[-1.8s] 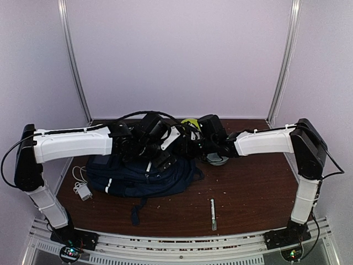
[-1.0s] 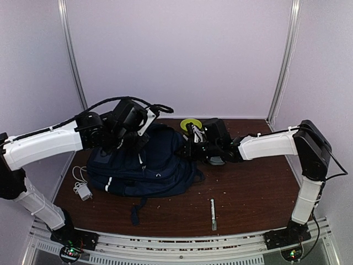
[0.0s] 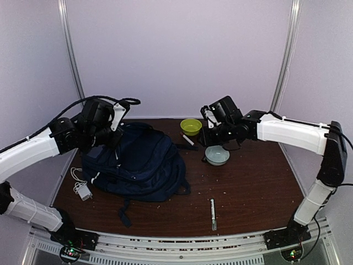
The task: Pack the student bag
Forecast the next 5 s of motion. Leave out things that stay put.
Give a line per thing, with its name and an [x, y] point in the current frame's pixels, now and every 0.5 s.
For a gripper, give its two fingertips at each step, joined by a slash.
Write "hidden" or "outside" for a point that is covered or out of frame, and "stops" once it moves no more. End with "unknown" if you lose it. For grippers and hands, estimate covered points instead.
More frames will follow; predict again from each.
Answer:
black highlighter with blue cap: [207, 154] [207, 154] [207, 154] [207, 154] [207, 154] [207, 154] [208, 154] [208, 153] [205, 156] [203, 161] [187, 149]
pale blue bowl: [217, 155] [217, 155] [217, 155] [217, 156] [219, 157] [220, 159] [221, 161] [222, 161] stops
robot's right gripper: [198, 140]/[204, 139] [186, 134]/[192, 132] [187, 144]/[200, 139] [193, 149]/[203, 145] [203, 151]/[213, 146] [205, 153]/[217, 149] [203, 150]/[215, 147] [206, 146]/[218, 145] [200, 154]/[207, 153] [201, 160]/[204, 158] [190, 139]/[194, 138]

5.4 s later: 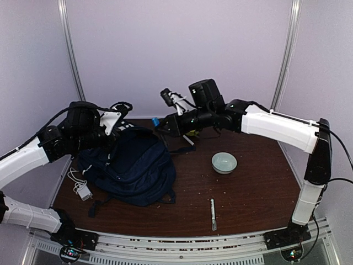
black highlighter with blue cap: [161, 130] [140, 133] [134, 147] [134, 152] [135, 153] [135, 152] [135, 152] [134, 152] [134, 153] [132, 154] [130, 155]
robot's left gripper: [121, 131]/[121, 132] [120, 131]/[120, 131] [120, 131]/[120, 131] [120, 130]/[120, 131] [119, 130]/[120, 131] [119, 131]/[119, 131] [119, 130]/[119, 131] [122, 132]/[123, 132] [118, 133]/[118, 133] [113, 133]/[114, 133] [111, 134]/[112, 134]
robot's right gripper: [158, 128]/[161, 127] [134, 134]/[136, 129] [131, 150]/[131, 143] [138, 162]/[140, 136] [173, 114]/[190, 104] [180, 141]/[195, 137] [183, 137]/[198, 138] [184, 130]/[191, 138] [187, 130]/[193, 140] [179, 136]/[185, 143] [185, 139]/[194, 141]

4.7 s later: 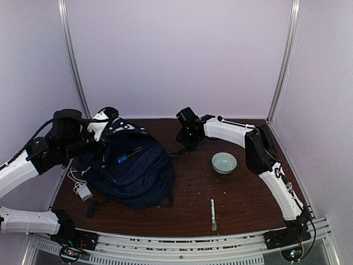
robot's left gripper: [112, 133]/[112, 133] [111, 134]/[112, 134] [112, 134]/[112, 134] [112, 124]/[116, 128] [116, 112]/[123, 118] [122, 114]/[128, 120] [117, 114]/[124, 120] stops
robot's right gripper: [181, 140]/[188, 145] [182, 136]/[194, 135] [180, 139]/[192, 137] [180, 135]/[186, 139] [181, 136]/[186, 141] [180, 141]/[187, 144] [180, 134]/[185, 138] [185, 134]/[191, 139] [188, 137]/[195, 139] [188, 144]/[197, 140] [187, 142]/[195, 142]

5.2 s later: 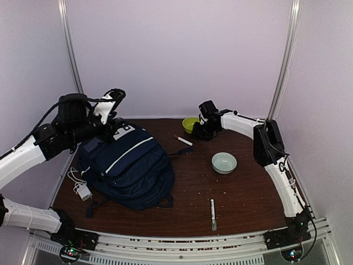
robot's left gripper: [116, 114]/[124, 121] [114, 112]/[122, 120] [111, 111]/[120, 118] [111, 111]/[120, 118] [110, 111]/[119, 119] [109, 111]/[118, 119] [109, 110]/[118, 119] [113, 115]/[122, 124] stops
robot's right gripper: [191, 136]/[198, 139] [186, 138]/[194, 141] [183, 139]/[191, 143] [179, 132]/[192, 143] [170, 133]/[182, 145] [168, 142]/[184, 150] [182, 139]/[200, 131] [172, 123]/[186, 112] [170, 143]/[180, 143] [180, 141]/[187, 145] [177, 141]/[183, 145]

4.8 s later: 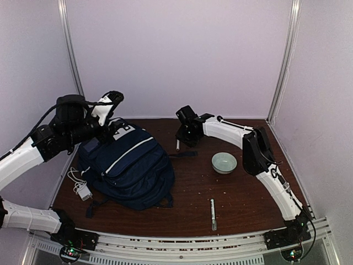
robot's left gripper: [113, 114]/[122, 124] [110, 112]/[120, 122] [105, 110]/[115, 119] [133, 112]/[140, 119] [170, 115]/[178, 116] [174, 137]/[184, 139] [169, 146]/[177, 148] [171, 149]/[178, 150] [173, 149]/[178, 150] [172, 148]/[177, 149] [176, 149]/[177, 149]
robot's right gripper: [180, 139]/[187, 142] [176, 142]/[181, 147] [177, 143]/[180, 146] [175, 142]/[178, 146] [190, 137]/[193, 140] [222, 128]/[226, 131] [226, 120]/[231, 122] [229, 117]/[234, 119] [236, 115]/[241, 116] [237, 112]/[242, 113] [236, 111]/[241, 113]

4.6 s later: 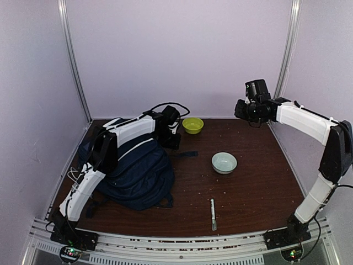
robot's left gripper: [173, 148]/[178, 149] [176, 146]/[176, 146] [176, 149]/[180, 149] [174, 146]/[183, 147] [175, 146]/[182, 149] [177, 149]/[185, 152] [178, 144]/[185, 147] [175, 148]/[182, 150] [176, 147]/[183, 149] stops
robot's right gripper: [237, 111]/[241, 113] [236, 111]/[241, 113] [238, 110]/[243, 112] [238, 110]/[243, 112] [238, 110]/[243, 112] [238, 110]/[243, 112] [238, 110]/[243, 112] [239, 109]/[244, 111] [216, 119]/[217, 120] [195, 134]/[195, 134] [189, 144]/[189, 144]

